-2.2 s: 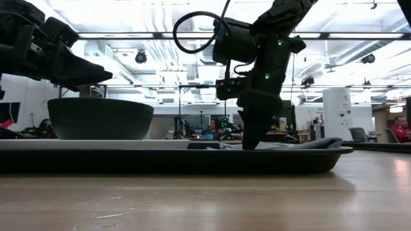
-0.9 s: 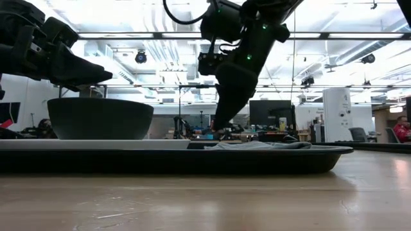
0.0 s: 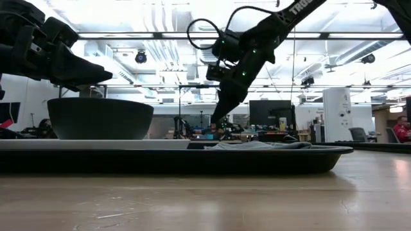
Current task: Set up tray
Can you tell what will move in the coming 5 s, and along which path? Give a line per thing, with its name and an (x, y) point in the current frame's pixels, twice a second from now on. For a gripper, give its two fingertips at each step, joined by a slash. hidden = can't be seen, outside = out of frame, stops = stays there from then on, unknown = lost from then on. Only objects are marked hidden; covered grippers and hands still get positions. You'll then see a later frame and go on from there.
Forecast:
fork with gray handle: hidden hidden hidden hidden hidden hidden hidden (235, 132) (254, 122) (245, 116) (248, 109)
robot's right gripper: (212, 123)/(213, 123) (219, 124)/(221, 124) (223, 121)/(226, 121) (223, 138)/(225, 138) (225, 151)/(227, 151) (230, 151)/(231, 151) (230, 144)/(230, 144) (230, 134)/(230, 134) (247, 127)/(249, 127) (237, 121)/(239, 121) (245, 118)/(246, 118)

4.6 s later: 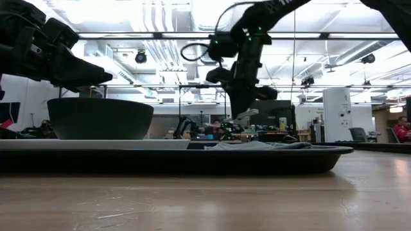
fork with gray handle: (242, 116) (250, 107) (249, 119) (253, 138) (253, 144) (251, 146) (248, 146) stops
robot's right gripper: (235, 120)/(237, 120) (252, 114)/(253, 114) (245, 116)/(246, 116) (258, 148)/(259, 149) (252, 146)/(253, 147) (249, 148)/(256, 150) (244, 146)/(259, 151) (223, 131)/(235, 136) (219, 133)/(230, 136) (226, 134)/(234, 136) (220, 118)/(225, 120)

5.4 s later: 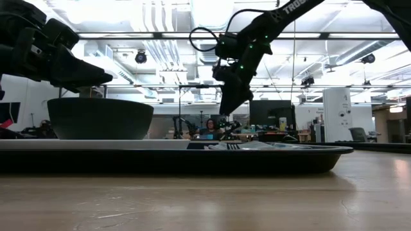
robot's right gripper: (220, 115)/(224, 117) (212, 135)/(215, 137) (210, 144)/(213, 144) (218, 144)/(220, 144) (218, 140)/(220, 140) (218, 141)/(222, 142) (222, 152)/(225, 153) (225, 152)/(226, 153) (224, 148)/(226, 149) (217, 140)/(220, 142) (222, 147)/(223, 148)

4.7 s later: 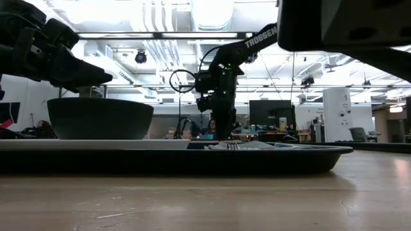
spoon with green handle: hidden hidden hidden hidden hidden hidden hidden hidden (227, 118) (210, 112) (208, 120)
robot's right gripper: (219, 141)/(222, 142) (222, 149)/(224, 150) (222, 147)/(222, 147) (226, 139)/(226, 139) (223, 138)/(225, 139) (234, 149)/(236, 150) (239, 151)/(239, 151) (237, 129)/(238, 130) (228, 121)/(230, 121) (219, 116)/(222, 117) (206, 118)/(210, 119)

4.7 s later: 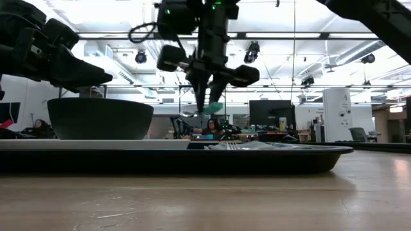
spoon with green handle: (203, 110) (211, 126) (220, 141) (224, 147) (226, 147) stops
robot's right gripper: (206, 114)/(209, 114) (206, 125)/(210, 125) (224, 153)/(229, 153) (223, 150)/(228, 150) (231, 152)/(236, 152) (225, 153)/(243, 153) (224, 150)/(242, 150) (207, 138)/(221, 139) (203, 128)/(213, 130) (215, 130)/(222, 131) (215, 143)/(221, 144)

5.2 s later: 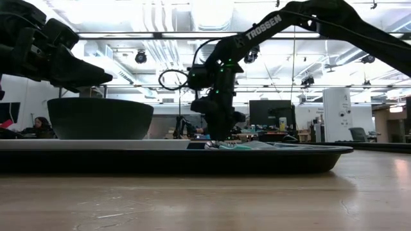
robot's right gripper: (214, 145)/(219, 145) (214, 144)/(220, 145) (210, 134)/(215, 137) (210, 132)/(216, 135) (215, 139)/(221, 141) (218, 142)/(222, 143) (217, 141)/(221, 142) (217, 139)/(220, 141) (233, 138)/(234, 140) (236, 144)/(236, 146) (240, 154)/(240, 155)

